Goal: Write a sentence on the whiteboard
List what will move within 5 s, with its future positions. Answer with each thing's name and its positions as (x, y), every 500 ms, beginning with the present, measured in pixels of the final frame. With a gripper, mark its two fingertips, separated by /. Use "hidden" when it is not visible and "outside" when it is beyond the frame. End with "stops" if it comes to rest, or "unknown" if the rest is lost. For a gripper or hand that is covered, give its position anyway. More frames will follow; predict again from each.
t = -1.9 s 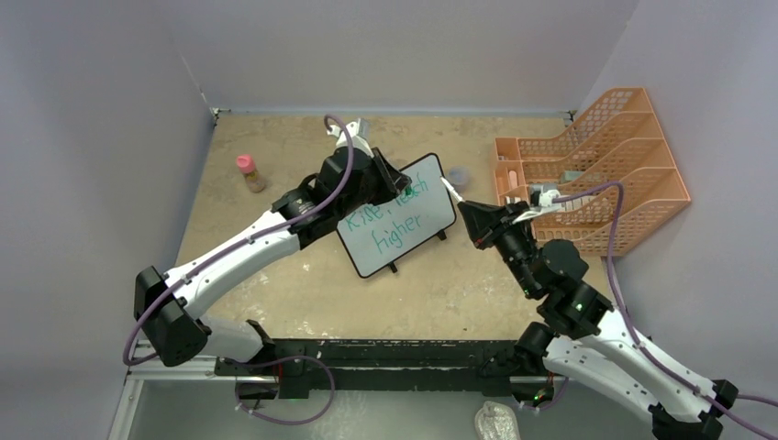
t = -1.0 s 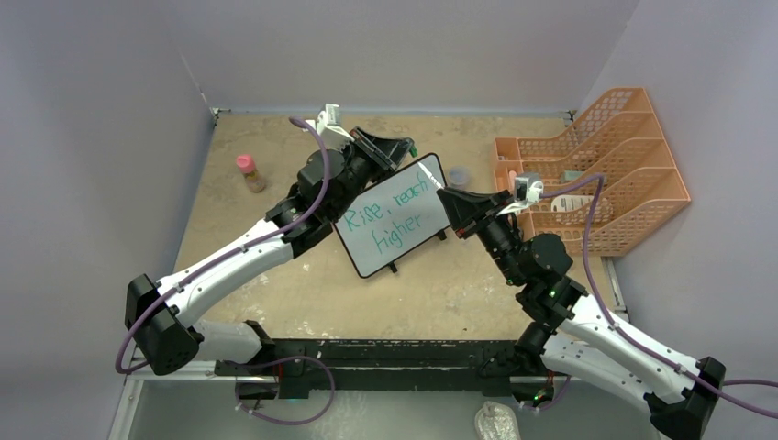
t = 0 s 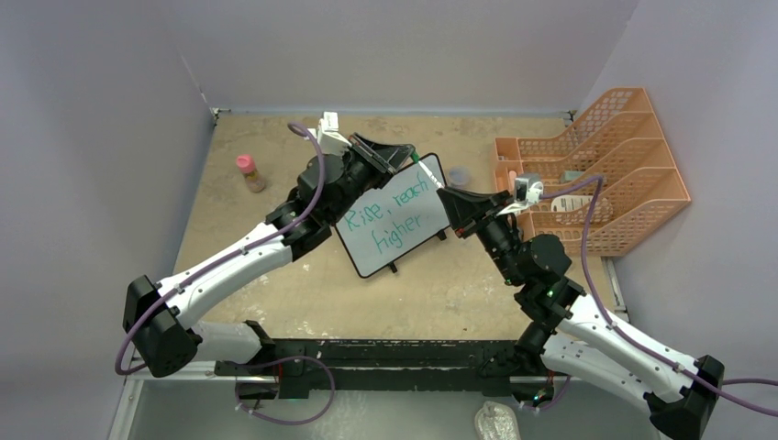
white marker: (435, 182) (435, 182) (435, 182) (433, 181) (433, 181) (435, 176) (437, 165) (441, 159) (445, 153) (444, 152) (436, 156)
green marker cap: (413, 154) (412, 154) (411, 157) (411, 157) (412, 157) (418, 153) (422, 140) (427, 131) (433, 125) (431, 124) (422, 128)
robot's left gripper: (410, 147)/(411, 146) (406, 147)/(408, 145) (407, 149)/(408, 147) (407, 148)/(408, 146) (407, 150)/(408, 148) (415, 148)/(416, 147) (420, 132)/(421, 130) (418, 128)/(419, 127) (395, 130)/(402, 129) (410, 127)/(413, 127) (412, 121)/(413, 122)
robot's right gripper: (442, 187)/(444, 186) (443, 186)/(445, 185) (442, 187)/(445, 186) (440, 188)/(442, 187) (439, 188)/(441, 187) (440, 180)/(443, 179) (442, 165)/(444, 164) (437, 159)/(439, 158) (447, 153)/(449, 152) (445, 156)/(447, 155) (438, 157)/(440, 157)

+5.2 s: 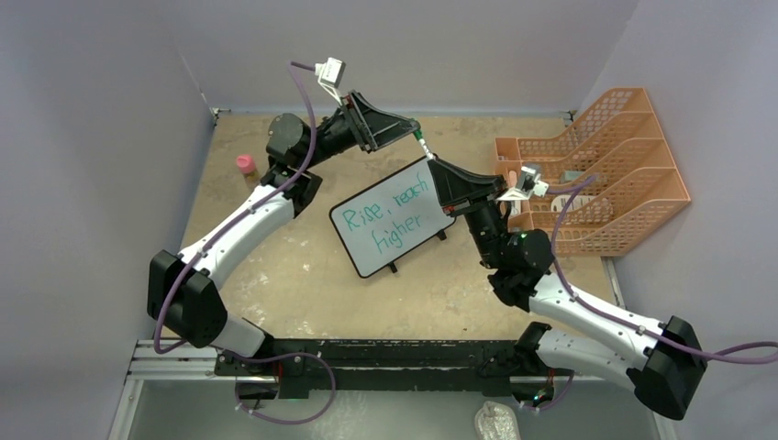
white marker: (432, 158) (432, 157) (430, 151) (428, 148) (417, 153) (405, 151) (408, 185) (409, 212) (413, 270) (413, 300) (410, 306)
green marker cap: (417, 131) (416, 126) (411, 118) (407, 115) (394, 125) (383, 123) (392, 154) (409, 179) hidden hidden hidden
robot's left gripper: (417, 122)/(418, 122) (422, 123)/(423, 123) (423, 120)/(423, 120) (421, 120)/(421, 121) (410, 130)/(411, 131) (399, 127)/(400, 128) (397, 152)/(399, 152) (408, 169)/(410, 169) (434, 251)/(436, 253) (433, 284)/(435, 286) (431, 290)/(437, 298)
robot's right gripper: (433, 158)/(435, 158) (433, 158)/(434, 157) (433, 150)/(435, 149) (430, 146)/(432, 145) (419, 152)/(421, 150) (407, 150)/(409, 148) (405, 163)/(417, 159) (444, 184)/(466, 180) (488, 188)/(519, 190) (496, 197)/(529, 202) (499, 198)/(533, 202)

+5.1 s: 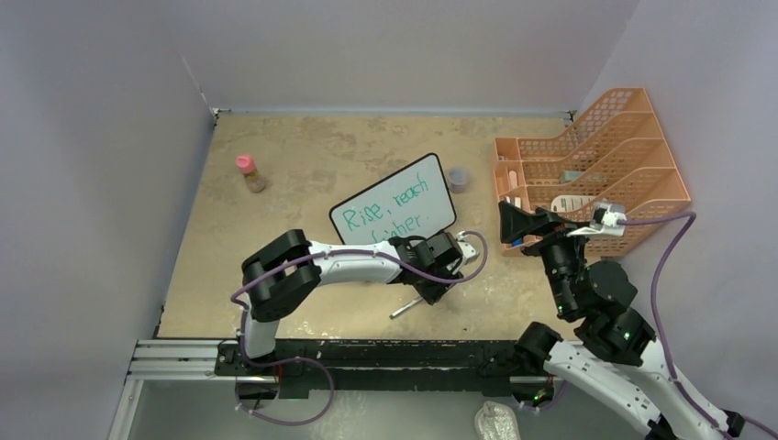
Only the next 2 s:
robot's left gripper: (430, 287)/(439, 299) (423, 206)/(444, 222) (302, 161)/(339, 166) (233, 219)/(270, 221) (227, 229)/(264, 229)
robot's right gripper: (503, 200)/(537, 205) (516, 202)/(550, 210) (518, 199)/(552, 209) (536, 195)/(571, 208) (532, 196)/(568, 209)

